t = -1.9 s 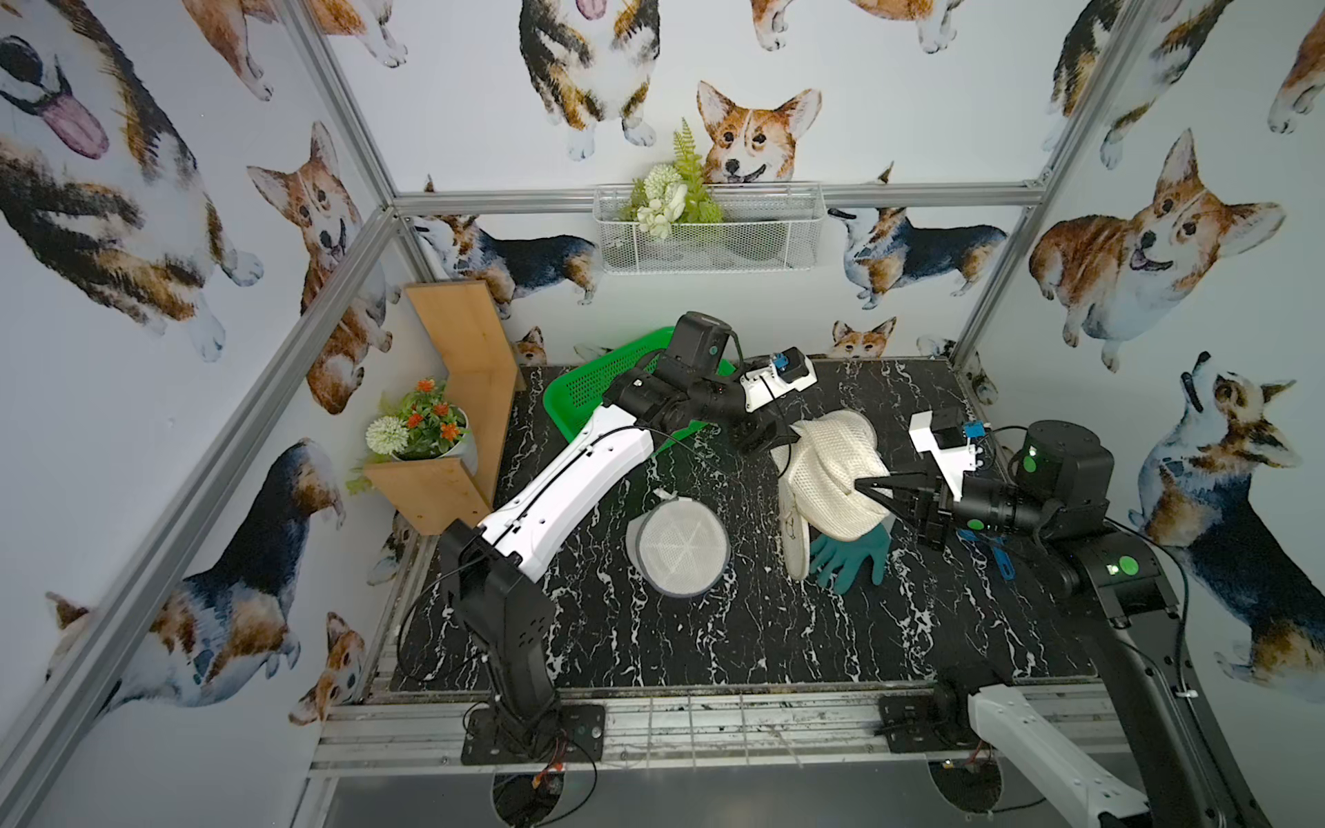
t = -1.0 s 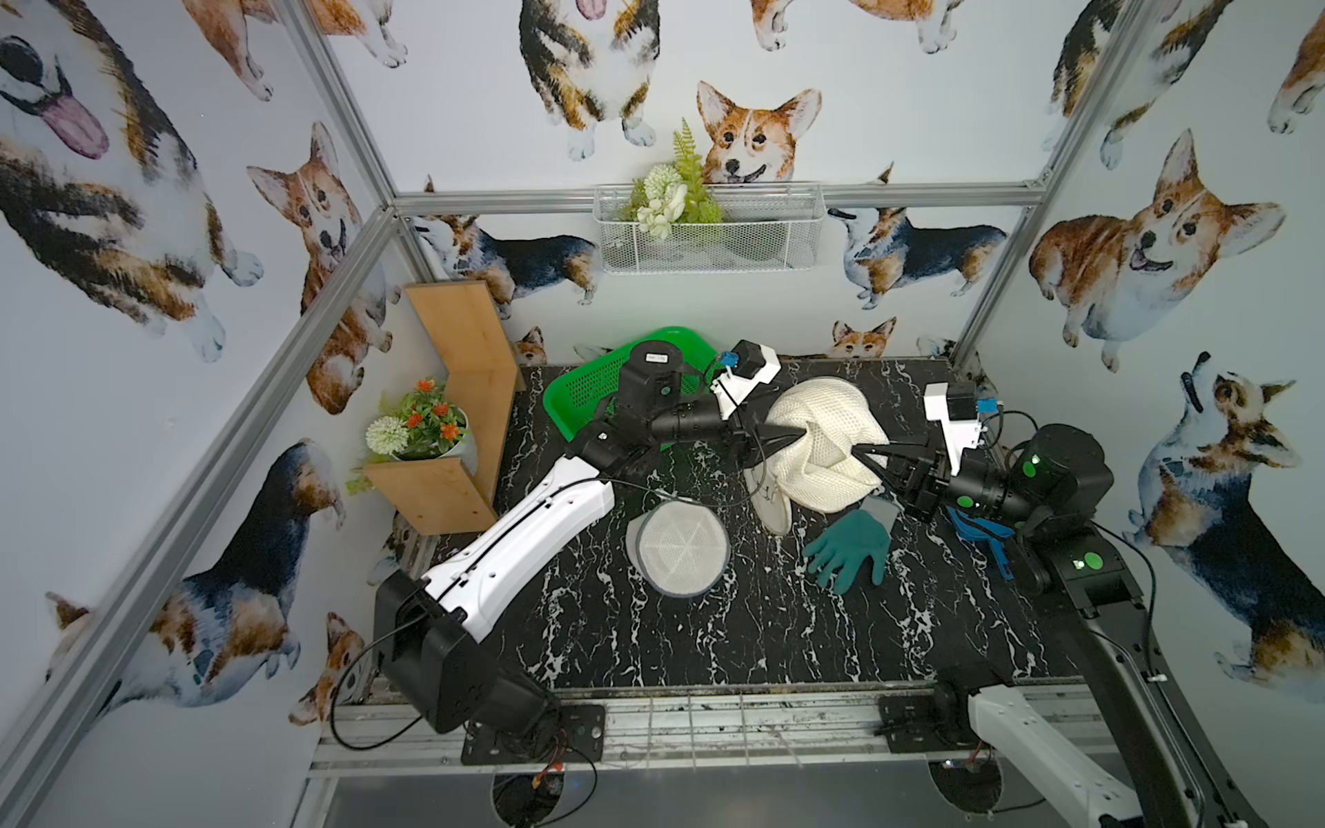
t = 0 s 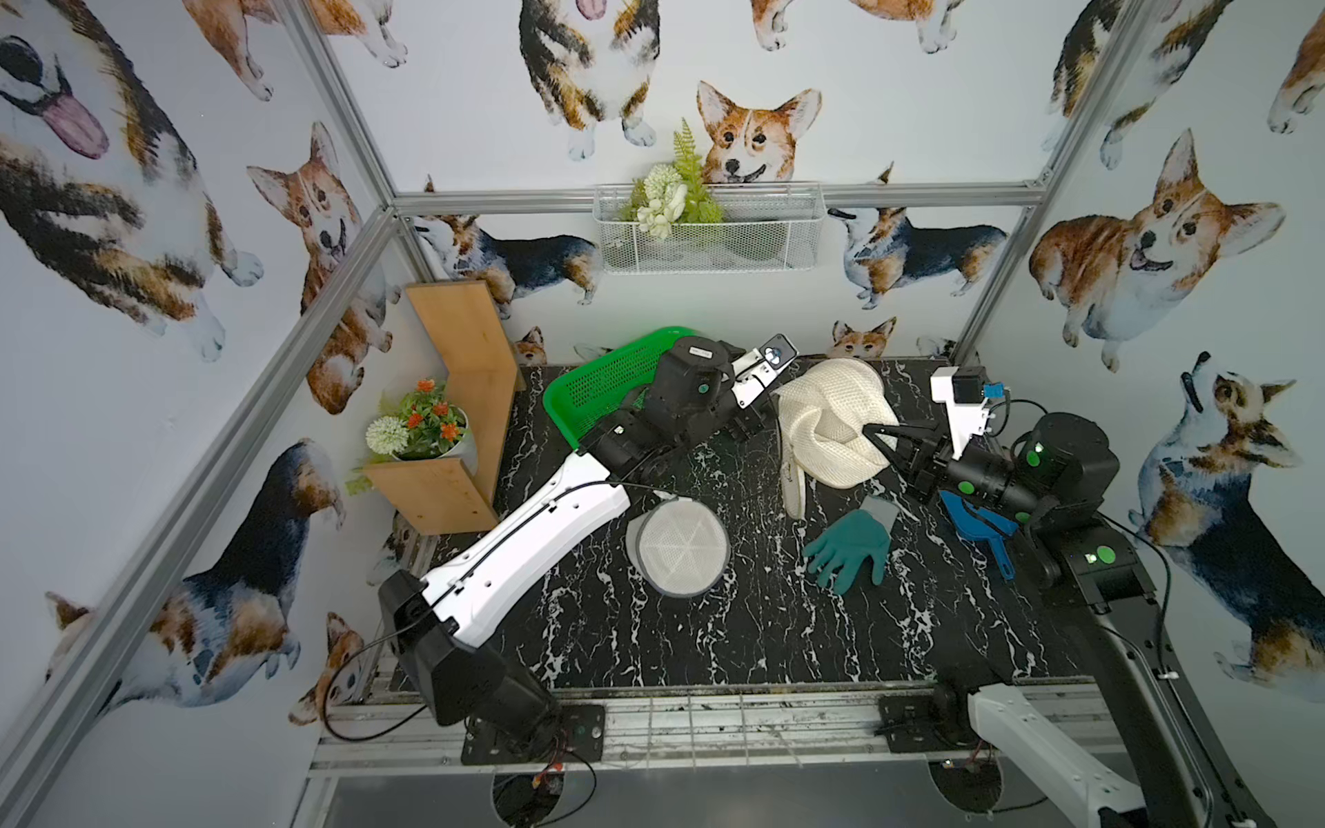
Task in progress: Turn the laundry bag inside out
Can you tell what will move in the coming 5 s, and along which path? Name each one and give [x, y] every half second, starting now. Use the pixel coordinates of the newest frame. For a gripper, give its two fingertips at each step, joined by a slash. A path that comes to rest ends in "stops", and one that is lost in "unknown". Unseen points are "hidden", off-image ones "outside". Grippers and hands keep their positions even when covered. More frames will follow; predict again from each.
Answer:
cream mesh laundry bag: [832, 426] [831, 428] [834, 425] [833, 417] [829, 423] [823, 440] [812, 460] [800, 467] [787, 456] stops
robot's left gripper: [743, 353]/[775, 393] [793, 372]/[823, 424] [810, 358]/[842, 404] [789, 343]/[809, 374] [801, 351]/[821, 386] [815, 355]/[829, 391] [817, 407]/[820, 436] [813, 432]/[813, 434] [796, 430]/[796, 434] stops
robot's right gripper: [866, 427]/[867, 426] [865, 424]/[866, 423] [863, 429]/[864, 428] [865, 423]/[866, 422] [862, 425]/[863, 423] [856, 437]/[857, 436] [854, 454]/[855, 452] [853, 461]/[862, 441] [853, 434]/[862, 418] [840, 435]/[846, 421] [840, 428]/[840, 427]

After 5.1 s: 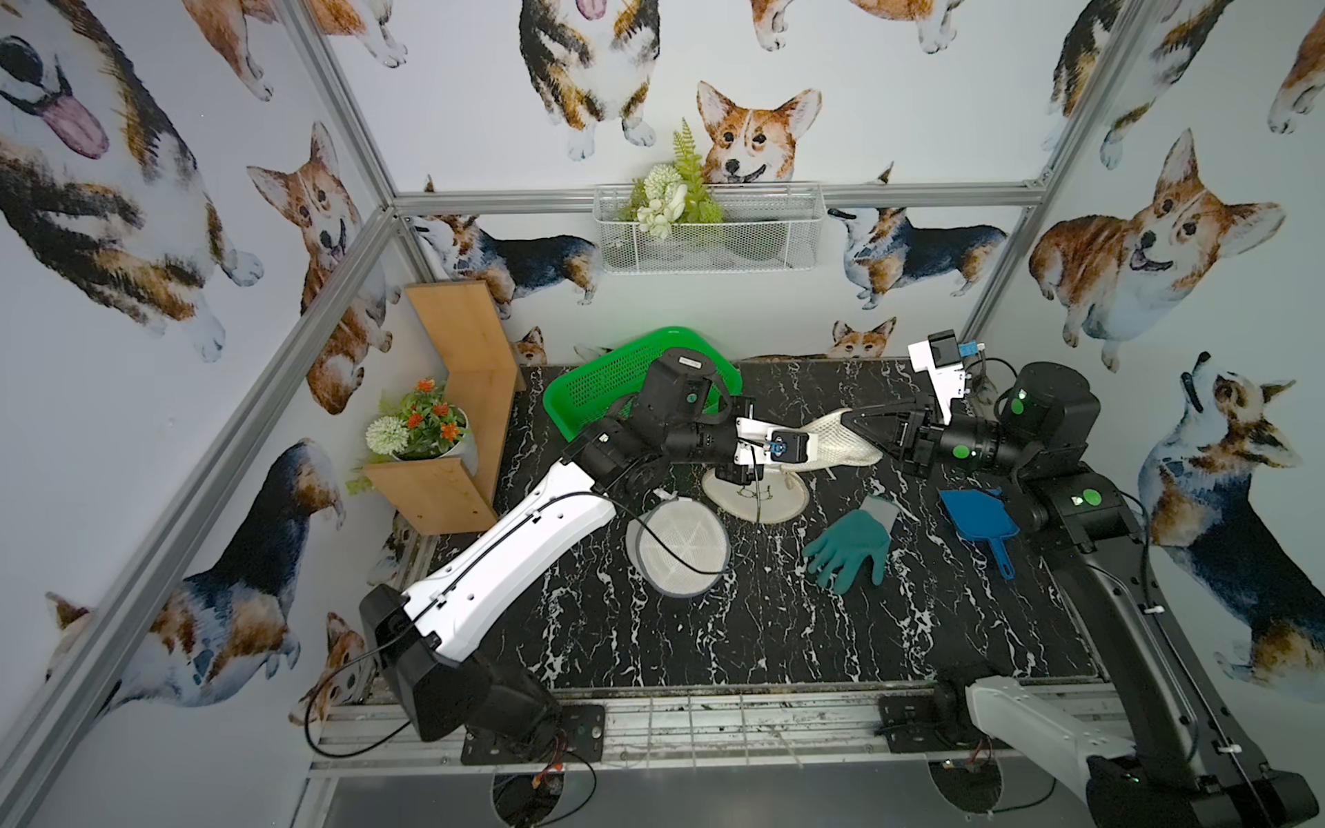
cream mesh laundry bag: [793, 460] [789, 478] [775, 497] [801, 457] [803, 455] [803, 471] [797, 434] [796, 403] stops
robot's left gripper: [800, 440]/[800, 443] [798, 445]/[798, 449] [788, 453]/[789, 457] [788, 438]/[790, 441] [792, 431]/[794, 433] [798, 428]/[800, 430] [776, 401]/[778, 402] [774, 380]/[775, 380] [778, 380]/[780, 380] [777, 375]/[779, 375] [788, 364]/[789, 363]
robot's right gripper: [844, 417]/[844, 416] [825, 409]/[825, 409] [814, 427]/[828, 421] [866, 407]/[880, 406] [866, 417]/[866, 417] [864, 425]/[867, 425] [869, 416]/[886, 422] [850, 419]/[854, 426] [842, 397]/[845, 403] [856, 394]/[856, 394] [855, 428]/[855, 428]

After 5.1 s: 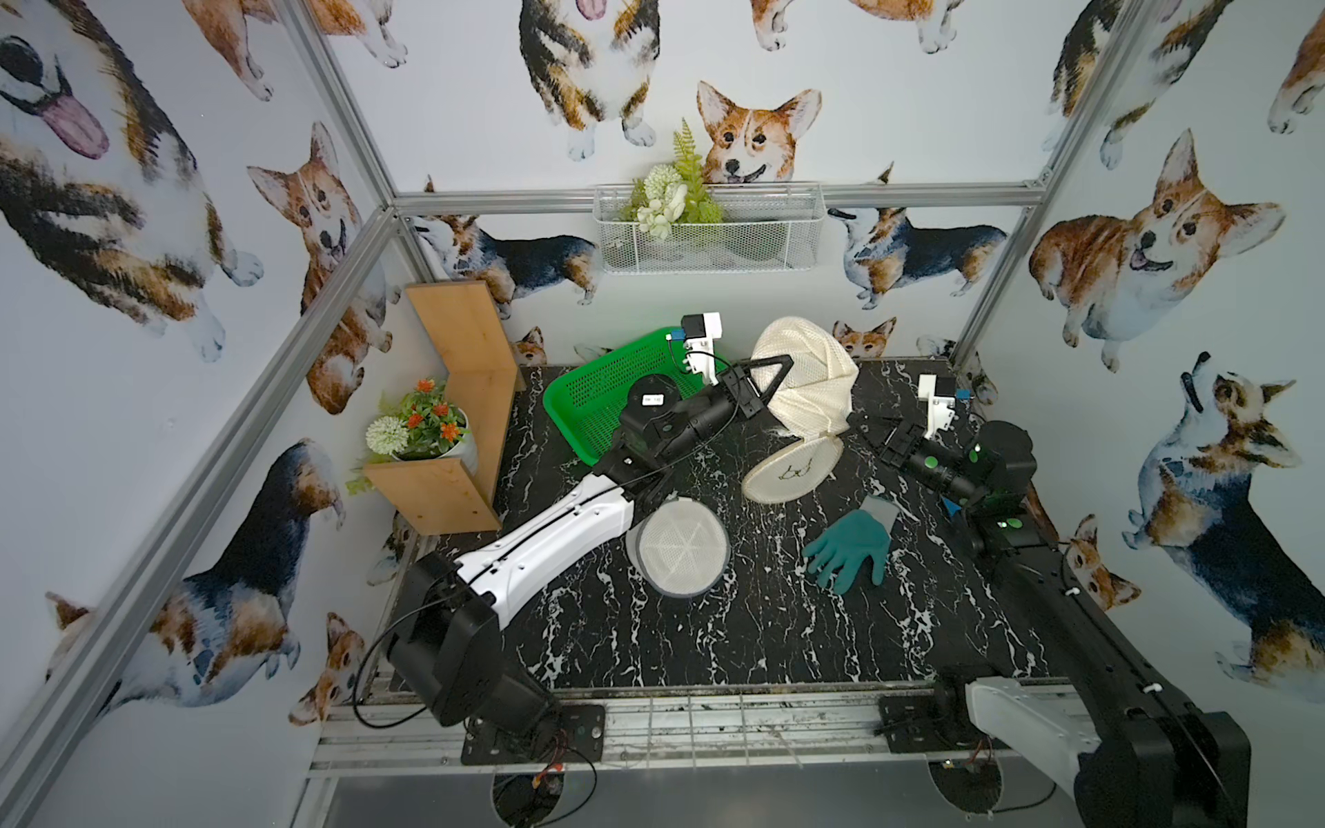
cream mesh laundry bag: [799, 400] [790, 393] [795, 406] [792, 418] [797, 425] [796, 433] [770, 458] [756, 476] [759, 486] [764, 493] [821, 424]
robot's left gripper: [787, 359]/[788, 358] [776, 358]/[778, 358] [789, 377]/[791, 378] [795, 385]/[797, 386] [796, 391]/[798, 391] [793, 413]/[795, 414] [773, 444]/[774, 446] [773, 462]/[774, 465] [787, 469]/[788, 472] [790, 447]/[790, 464] [710, 309]/[752, 347]
robot's right gripper: [851, 417]/[854, 420] [867, 408]/[895, 401] [827, 373]/[860, 355] [805, 376]/[839, 351] [829, 372]/[840, 364] [836, 373]/[837, 372] [801, 428]/[819, 406] [790, 456]/[812, 421] [808, 467]/[828, 432] [814, 476]/[815, 473] [874, 433]/[876, 433]

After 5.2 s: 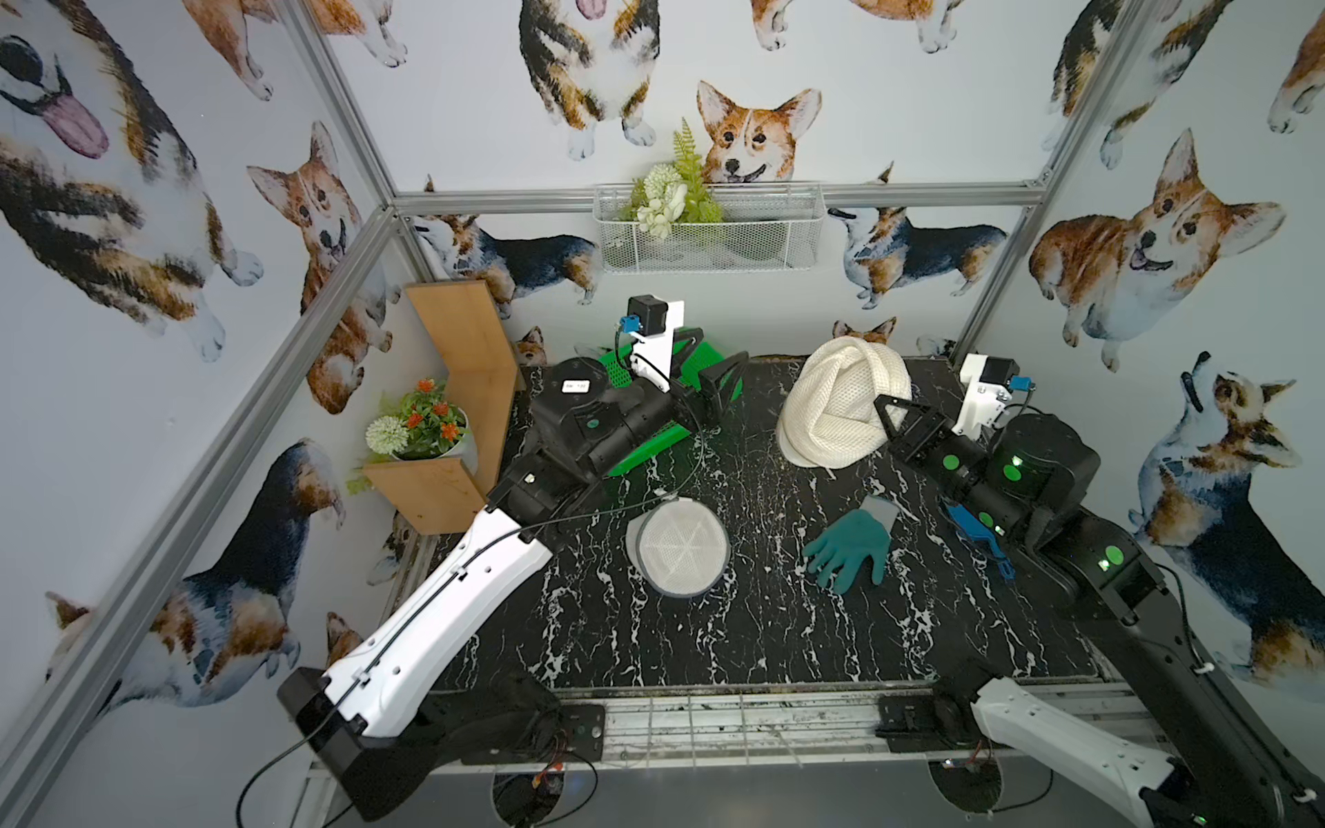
cream mesh laundry bag: [841, 402] [821, 392] [816, 407] [816, 397] [809, 382] [816, 377] [818, 378] [820, 377] [811, 389] [791, 418] [804, 434]
robot's left gripper: [704, 335]/[746, 356] [790, 425]/[820, 468] [740, 421]/[778, 434] [779, 421]/[794, 406] [812, 422]/[829, 404] [806, 443]/[820, 414] [824, 419]/[833, 398] [823, 400]/[827, 389] [804, 400]/[805, 398] [787, 431]/[789, 431] [795, 439]/[796, 439]
robot's right gripper: [878, 401]/[879, 402] [866, 385]/[866, 388] [859, 405]/[860, 408] [854, 397]/[855, 400] [846, 382]/[846, 385] [859, 377]/[859, 380] [855, 382]/[855, 384] [856, 391]/[856, 394] [881, 389]/[898, 411] [830, 418]/[854, 404] [798, 416]/[813, 397]

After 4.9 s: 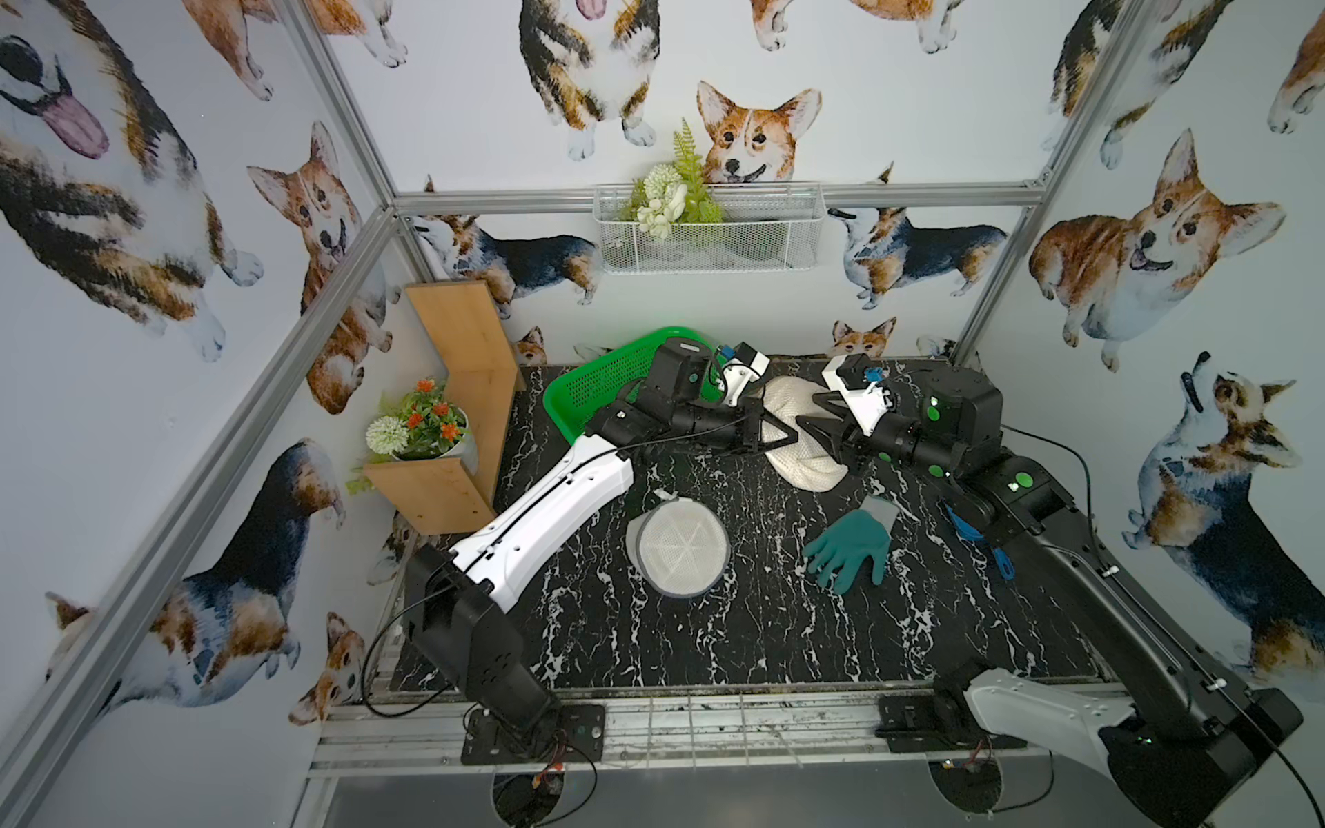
cream mesh laundry bag: [803, 433] [812, 441] [783, 434] [776, 419] [774, 413] [773, 407] [779, 403] [785, 400] [788, 401] [793, 412] [807, 426]
robot's left gripper: [794, 438]/[796, 437] [796, 446]/[797, 445] [782, 445]/[784, 444] [765, 422]/[766, 421] [767, 416]/[768, 415] [770, 410]/[771, 409] [705, 397]/[723, 394] [759, 420]/[777, 427] [723, 389]/[724, 390] [687, 387]/[688, 387] [755, 392]/[757, 393]
robot's right gripper: [798, 420]/[813, 401] [800, 400]/[801, 398] [790, 410]/[811, 385] [793, 434]/[800, 422] [774, 434]/[787, 420] [773, 425]/[774, 424] [795, 411]/[796, 411] [789, 405]/[789, 406] [829, 400]/[829, 401] [848, 404]/[848, 404] [827, 396]/[828, 397]

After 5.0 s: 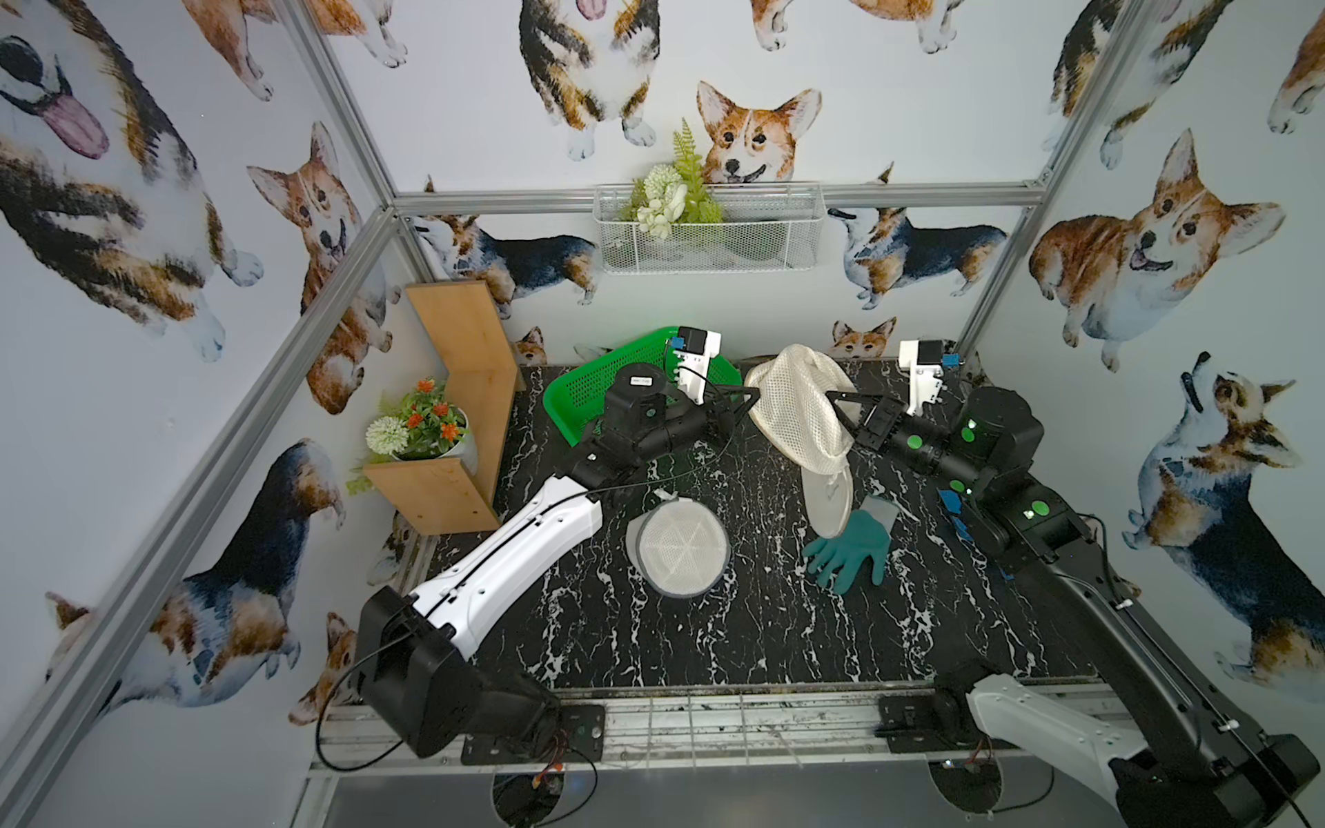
cream mesh laundry bag: [807, 426] [818, 395] [814, 397] [814, 395] [830, 397] [828, 393] [824, 398] [820, 404] [825, 403] [807, 377] [826, 385]
robot's left gripper: [755, 392]/[757, 393] [717, 384]/[757, 404] [798, 392]/[819, 410] [815, 401]/[816, 402] [769, 394]/[770, 395] [772, 377]/[779, 381] [798, 372]/[829, 389] [813, 386]/[830, 391] [793, 374]/[795, 374] [778, 359]/[779, 359] [786, 363]/[786, 363]
robot's right gripper: [827, 396]/[828, 397] [838, 382]/[838, 382] [830, 387]/[830, 387] [829, 384]/[830, 384] [870, 386]/[871, 386] [862, 384]/[862, 385] [851, 385]/[852, 386] [824, 391]/[825, 391] [883, 385]/[904, 387] [907, 381]/[910, 389] [883, 362]/[882, 364]

